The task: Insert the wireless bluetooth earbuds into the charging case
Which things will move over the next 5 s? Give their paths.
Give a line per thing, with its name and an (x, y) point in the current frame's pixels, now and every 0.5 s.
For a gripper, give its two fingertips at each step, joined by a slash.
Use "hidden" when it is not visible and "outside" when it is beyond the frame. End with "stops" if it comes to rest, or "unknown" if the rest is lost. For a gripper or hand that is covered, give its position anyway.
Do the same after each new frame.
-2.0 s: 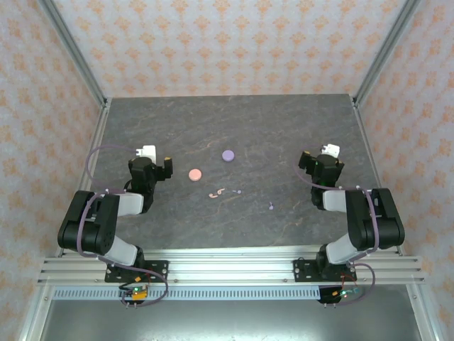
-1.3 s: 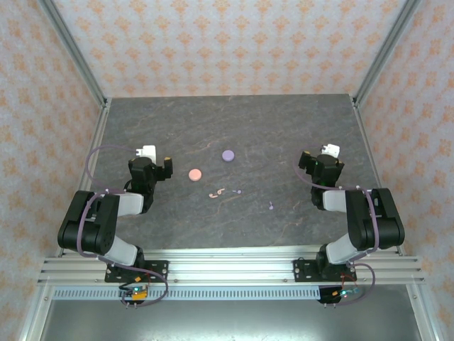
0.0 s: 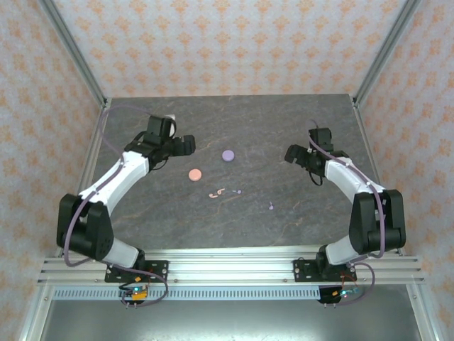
robot's left gripper: (166, 144)/(189, 143) (198, 141)/(210, 141) (214, 145)/(220, 144) (218, 146)/(221, 146) (219, 151)/(222, 150) (216, 159)/(219, 159) (214, 162)/(217, 162) (220, 145)/(220, 145) (223, 151)/(223, 151) (221, 155)/(221, 155) (217, 160)/(218, 160)
robot's right gripper: (291, 156)/(313, 165) (274, 164)/(294, 172) (253, 162)/(258, 163) (238, 162)/(239, 163) stops

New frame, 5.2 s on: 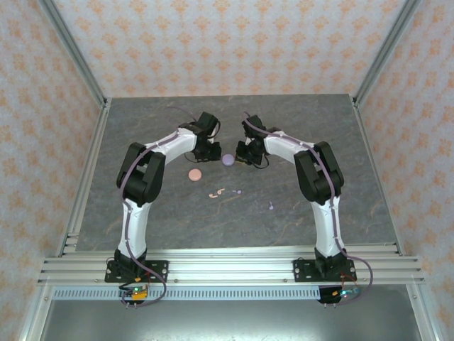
purple charging case: (228, 160) (228, 160) (228, 160) (228, 160) (227, 160) (227, 159) (229, 155) (230, 143) (233, 137) (236, 139) (238, 140)
robot's left gripper: (214, 159)/(217, 159) (210, 159)/(217, 156) (215, 159)/(223, 155) (219, 162)/(227, 157) (222, 161)/(229, 157) (224, 160)/(229, 156) (226, 158)/(228, 155) (226, 143)/(228, 141) (229, 135)/(231, 134) (234, 138)/(236, 138) (236, 139)/(238, 139)
robot's right gripper: (238, 160)/(240, 161) (236, 152)/(241, 155) (232, 156)/(238, 159) (232, 157)/(236, 159) (232, 156)/(234, 158) (232, 156)/(234, 158) (234, 157)/(238, 160) (247, 144)/(253, 149) (245, 136)/(251, 140) (241, 140)/(245, 142) (240, 140)/(243, 142)

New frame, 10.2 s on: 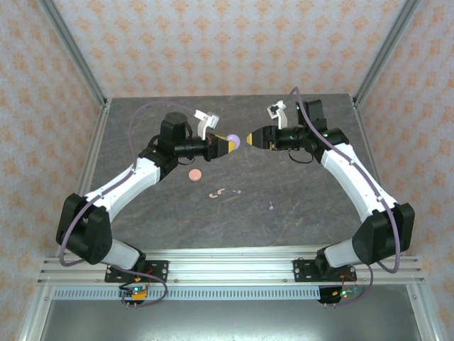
purple charging case: (233, 142) (236, 147) (238, 151) (240, 153) (238, 154) (234, 158) stops
robot's left gripper: (232, 143)/(234, 145) (236, 149)/(237, 151) (239, 152)/(240, 155) (240, 156)/(241, 158) (238, 154)/(239, 157) (233, 161)/(235, 164) stops
robot's right gripper: (248, 140)/(255, 141) (242, 153)/(250, 151) (243, 153)/(252, 151) (245, 147)/(255, 146) (262, 144)/(276, 145) (269, 192)/(276, 193) (263, 207)/(267, 208) (265, 211)/(268, 211) (273, 208)/(276, 208) (273, 199)/(275, 199) (269, 194)/(276, 195)

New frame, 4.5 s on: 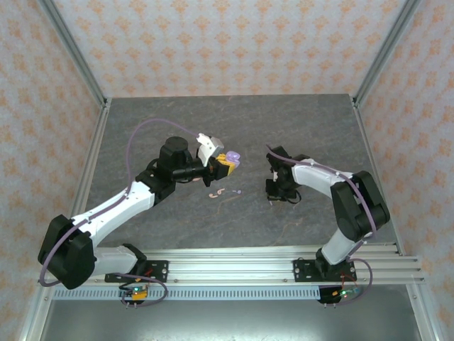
purple earbud: (270, 202) (270, 202) (270, 202) (270, 202) (270, 202) (270, 202) (271, 202) (273, 201) (271, 193) (269, 184) (268, 183)
robot's right gripper: (273, 199)/(275, 199) (269, 194)/(276, 195) (267, 197)/(276, 198) (267, 197)/(275, 198) (267, 197)/(274, 198) (264, 199)/(271, 198) (267, 200)/(275, 200) (269, 200)/(274, 200) (267, 190)/(270, 190) (266, 180)/(270, 181) (263, 177)/(274, 178)

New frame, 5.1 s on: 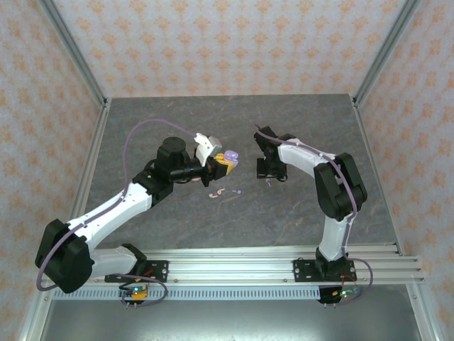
purple charging case: (231, 158) (231, 158) (231, 158) (231, 158) (231, 157) (231, 157) (235, 158) (237, 158) (237, 152) stops
purple earbud: (268, 183) (268, 183) (268, 183) (269, 183) (269, 181) (262, 173) (253, 163) (245, 154) (243, 148) stops
robot's left gripper: (230, 161)/(232, 164) (230, 161)/(232, 164) (230, 161)/(232, 164) (230, 161)/(232, 164) (229, 160)/(231, 162) (231, 160)/(233, 161) (235, 161)/(237, 163) (236, 162)/(239, 164) (237, 155)/(239, 156) stops
robot's right gripper: (263, 176)/(274, 176) (263, 180)/(272, 179) (264, 180)/(271, 179) (265, 180)/(271, 180) (269, 179)/(273, 179) (260, 168)/(264, 169) (253, 152)/(256, 153) (244, 147)/(247, 148) (243, 139)/(246, 141) stops

